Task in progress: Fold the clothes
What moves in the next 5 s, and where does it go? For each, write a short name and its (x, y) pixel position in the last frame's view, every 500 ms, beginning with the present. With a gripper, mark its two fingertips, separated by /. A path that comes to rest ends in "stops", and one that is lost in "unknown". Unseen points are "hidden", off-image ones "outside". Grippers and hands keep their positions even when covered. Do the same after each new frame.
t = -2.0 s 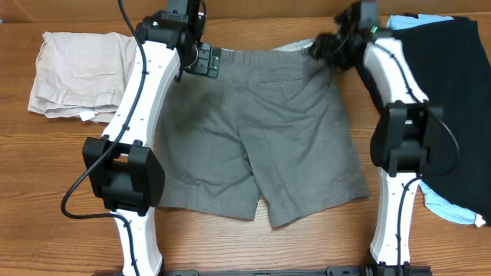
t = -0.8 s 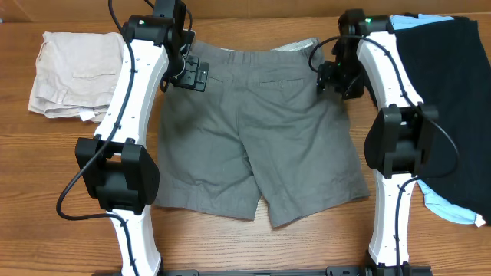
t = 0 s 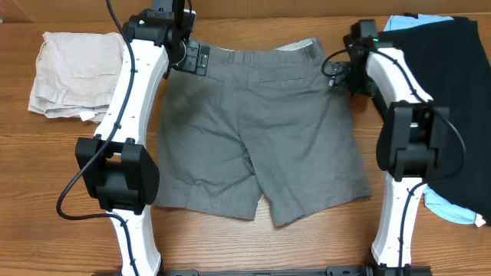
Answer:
grey shorts: (260, 130) (261, 130) (260, 131) (243, 142) (232, 150) (232, 150) (232, 150) (232, 150) (232, 150) (229, 142) (226, 134)
robot's left gripper: (165, 55)/(201, 62) (152, 56)/(185, 62) (171, 74)/(189, 77) (149, 117)/(149, 117) (116, 117)/(148, 112) (176, 49)/(209, 60) (225, 44)/(252, 62) (247, 81)/(270, 100) (248, 83)/(271, 102) (232, 60)/(260, 71) (200, 56)/(229, 54)
robot's right gripper: (338, 85)/(362, 91) (326, 77)/(351, 84) (322, 59)/(347, 66) (305, 81)/(331, 89) (307, 93)/(336, 103) (318, 106)/(350, 117) (318, 99)/(349, 109) (317, 92)/(349, 103) (317, 91)/(349, 102) (318, 93)/(351, 104) (314, 108)/(344, 118)

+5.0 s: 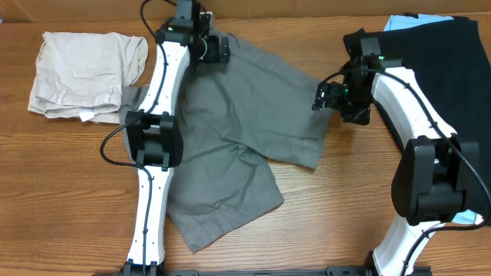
grey shorts: (226, 134) (225, 132) (225, 129) (230, 122) (236, 118) (237, 117) (237, 117) (237, 117) (237, 117) (248, 120) (260, 123)
robot's left gripper: (200, 56)/(229, 54) (191, 35)/(224, 34) (157, 5)/(202, 7) (128, 0)/(179, 3) outside/(172, 2) (116, 3)/(167, 5) (118, 15)/(169, 18) (121, 15)/(172, 18) (122, 18)/(172, 21) (129, 30)/(176, 34) (129, 30)/(176, 33)
robot's right gripper: (314, 108)/(344, 118) (311, 103)/(336, 111) (326, 107)/(326, 107) (346, 60)/(346, 60) (344, 43)/(348, 45) (349, 47)/(373, 58) (363, 63)/(398, 75) (324, 120)/(361, 126) (290, 170)/(316, 170) (290, 177)/(307, 178) (308, 174)/(308, 174)

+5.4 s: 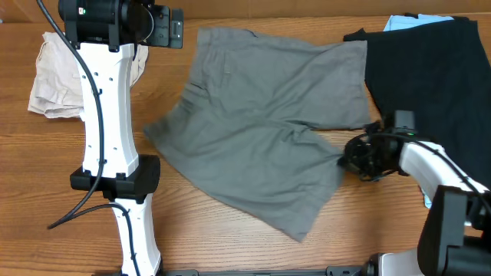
grey shorts: (269, 125) (283, 130) (285, 131) (285, 131) (284, 131) (279, 131) (273, 131) (262, 129) stops
robot's left gripper: (129, 29)/(176, 32) (126, 27)/(173, 30) (134, 39)/(178, 43) (177, 60)/(210, 69) (194, 90)/(220, 99) (206, 100)/(218, 103) (195, 100)/(196, 100) (172, 102)/(175, 102) (140, 85)/(174, 85) (111, 84)/(157, 80) (115, 138)/(158, 126)
robot's right gripper: (342, 163)/(342, 163) (367, 155)/(367, 155) (370, 127)/(393, 147) (351, 115)/(383, 126) (342, 114)/(377, 120) (342, 114)/(377, 120) (343, 115)/(376, 124) (342, 109)/(375, 119) (346, 106)/(380, 119) (374, 153)/(412, 177) (318, 188)/(353, 205)

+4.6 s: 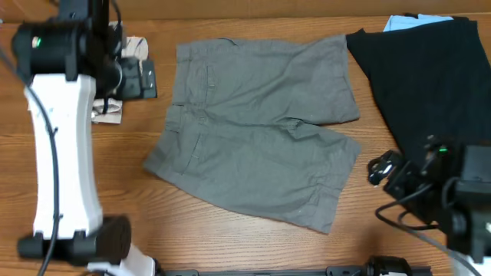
grey shorts: (259, 129) (259, 129) (259, 129) (259, 129) (261, 129) (257, 119) (250, 115) (247, 122) (243, 114) (235, 109) (229, 107)
robot's left gripper: (105, 95)/(153, 89) (121, 144)/(162, 133) (146, 166)/(182, 160) (154, 170)/(181, 167) (160, 167)/(161, 167) (158, 140)/(158, 140) (143, 136)/(144, 136) (142, 141)/(142, 141) (138, 106)/(138, 106) (131, 100)/(131, 100) (103, 108)/(133, 90)
robot's right gripper: (370, 163)/(406, 187) (309, 191)/(345, 207) (301, 196)/(335, 213) (305, 212)/(334, 227) (318, 229)/(318, 229) (336, 172)/(336, 172) (366, 169)/(366, 169) (363, 130)/(364, 130) (338, 71)/(338, 71) (312, 62)/(312, 62) (286, 60)/(305, 60)

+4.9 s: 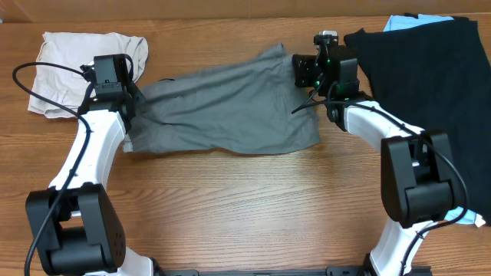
grey shorts: (230, 107) (226, 107) (225, 107) (225, 107) (250, 111) (272, 113) (272, 113) (271, 115) (254, 116) (243, 115) (259, 115)
robot's left gripper: (110, 103)/(126, 93) (99, 102)/(135, 84) (106, 101)/(144, 87) (109, 107)/(146, 94) (123, 105)/(161, 94) (136, 108)/(172, 100) (166, 113)/(197, 113) (186, 115)/(187, 115) (166, 98)/(167, 98) (162, 98)/(162, 98) (216, 84)/(217, 85)
robot's right gripper: (294, 59)/(299, 59) (295, 78)/(322, 81) (289, 114)/(313, 111) (306, 118)/(312, 117) (341, 128)/(341, 128) (342, 108)/(370, 118) (340, 107)/(371, 115) (349, 105)/(357, 107) (329, 113)/(329, 113) (301, 123)/(301, 123) (300, 126)/(300, 126)

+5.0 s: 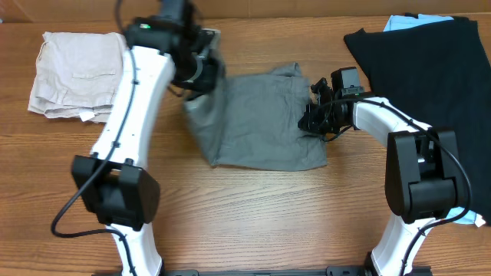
grey shorts: (259, 115) (275, 119) (277, 117) (277, 117) (277, 117) (276, 118) (266, 121) (242, 130) stops
robot's left gripper: (216, 84)/(217, 85) (288, 103)/(289, 103) (279, 94)/(311, 101) (225, 50)/(261, 50) (184, 50)/(223, 49) (194, 63)/(232, 66) (197, 85)/(233, 92) (168, 82)/(206, 85) (224, 87)/(259, 96) (269, 127)/(297, 149) (255, 133)/(280, 155)
robot's right gripper: (300, 126)/(300, 126) (300, 126)/(300, 126) (304, 124)/(304, 124) (322, 78)/(340, 81) (278, 117)/(298, 115) (300, 139)/(321, 140) (281, 143)/(299, 141) (249, 139)/(273, 133) (332, 68)/(364, 80) (345, 70)/(377, 84) (345, 70)/(377, 84)

